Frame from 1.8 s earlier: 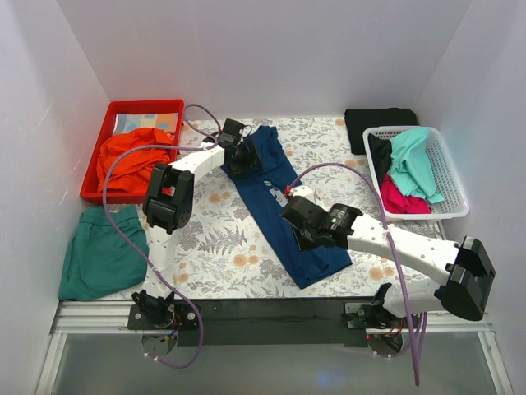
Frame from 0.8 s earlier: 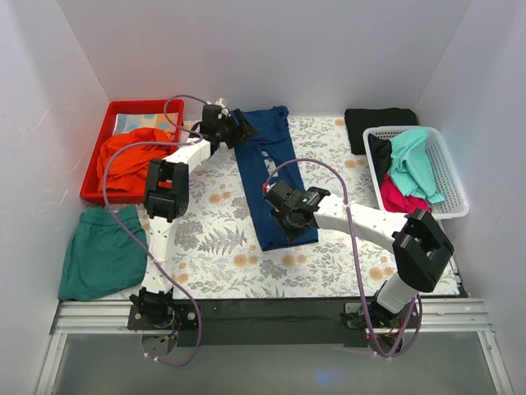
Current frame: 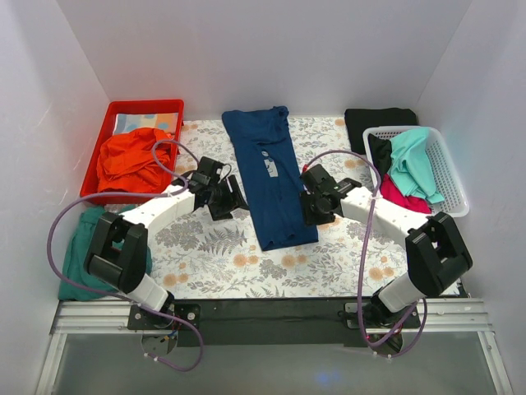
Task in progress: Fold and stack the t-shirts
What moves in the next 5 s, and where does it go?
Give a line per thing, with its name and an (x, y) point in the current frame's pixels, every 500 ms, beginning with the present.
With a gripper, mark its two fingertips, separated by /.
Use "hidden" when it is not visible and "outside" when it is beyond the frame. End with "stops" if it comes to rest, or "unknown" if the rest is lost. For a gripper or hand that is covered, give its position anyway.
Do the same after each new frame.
navy blue t-shirt: (270, 176) (270, 176) (270, 176) (270, 176) (270, 178) (268, 186) (265, 180) (265, 167) (263, 160) stops
robot's left gripper: (233, 216)/(249, 208) (250, 239)/(261, 233) (255, 245)/(264, 240) (265, 245)/(266, 244) (254, 247)/(256, 246) (246, 258)/(248, 257) (246, 241)/(248, 240) (243, 188)/(245, 187) (237, 170)/(239, 169) (232, 150)/(243, 142) (239, 181)/(248, 176)
robot's right gripper: (306, 225)/(317, 223) (304, 233)/(316, 232) (307, 239)/(319, 238) (308, 239)/(317, 238) (315, 243)/(315, 243) (315, 254)/(315, 254) (308, 229)/(308, 229) (301, 186)/(301, 186) (291, 168)/(291, 168) (293, 145)/(303, 145) (302, 186)/(310, 186)

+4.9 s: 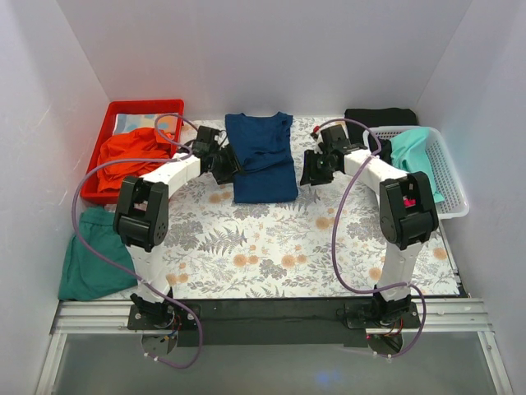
navy blue t-shirt: (262, 159) (262, 159) (262, 159) (262, 159) (262, 159) (262, 159) (255, 166) (252, 181) (252, 198) (252, 204) (250, 199)
robot's left gripper: (236, 180)/(246, 174) (250, 178)/(257, 175) (247, 156)/(254, 152) (225, 166)/(238, 160) (229, 190)/(244, 182) (233, 197)/(246, 189) (238, 205)/(239, 205) (232, 230)/(233, 230) (225, 234)/(226, 233) (219, 250)/(220, 249) (218, 216)/(219, 215)
robot's right gripper: (301, 183)/(310, 183) (302, 184)/(310, 184) (303, 188)/(311, 188) (303, 191)/(313, 191) (295, 195)/(305, 196) (285, 194)/(294, 194) (285, 197)/(285, 197) (286, 215)/(286, 215) (287, 223)/(287, 223) (288, 242)/(288, 242) (276, 211)/(276, 211)

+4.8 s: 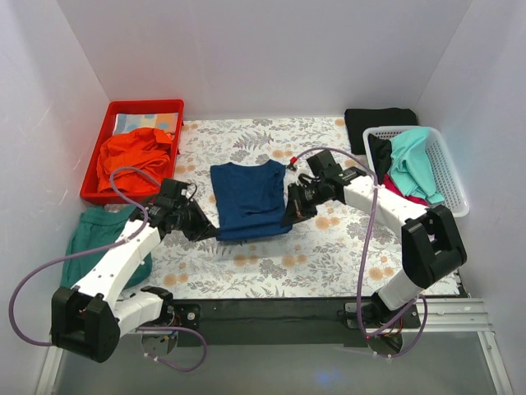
navy blue t-shirt: (251, 201) (250, 196) (249, 192) (248, 188) (248, 187) (248, 186) (246, 181) (242, 175) (242, 175) (242, 175) (235, 175)
robot's left gripper: (218, 233)/(219, 232) (219, 185)/(220, 184) (217, 173)/(219, 172) (207, 156)/(217, 149) (223, 177)/(229, 173) (222, 181)/(226, 178) (221, 161)/(225, 158) (204, 154)/(213, 149) (203, 172)/(213, 166) (193, 175)/(203, 168) (190, 174)/(200, 168)
robot's right gripper: (281, 225)/(281, 225) (270, 190)/(270, 190) (266, 177)/(268, 178) (272, 154)/(276, 154) (259, 174)/(263, 174) (255, 177)/(258, 177) (270, 165)/(274, 166) (278, 165)/(292, 165) (267, 176)/(285, 177) (257, 175)/(270, 177) (256, 182)/(257, 182)

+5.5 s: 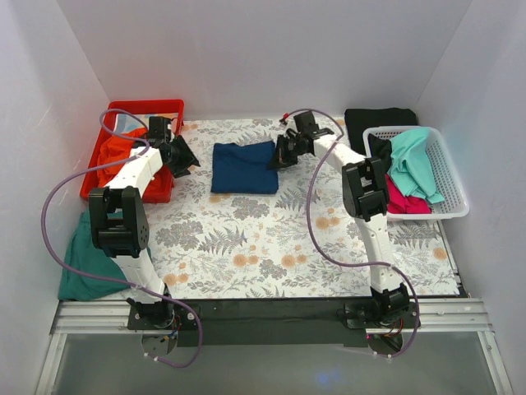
navy blue t-shirt: (245, 168) (290, 135) (312, 130) (343, 121) (368, 114) (380, 113) (384, 111) stops
robot's left gripper: (190, 172)/(199, 165) (194, 168)/(202, 161) (195, 171)/(203, 164) (196, 175)/(204, 168) (200, 178)/(208, 171) (206, 183)/(215, 176) (206, 182)/(215, 175) (199, 178)/(216, 167) (194, 181)/(212, 171) stops
robot's right gripper: (269, 168)/(269, 168) (316, 139)/(316, 139) (339, 130)/(339, 130) (373, 111)/(373, 111) (396, 103)/(396, 103) (407, 105)/(424, 106) (382, 105)/(402, 103) (319, 97)/(346, 91) (295, 179)/(320, 172) (291, 170)/(317, 163) (290, 169)/(316, 162)

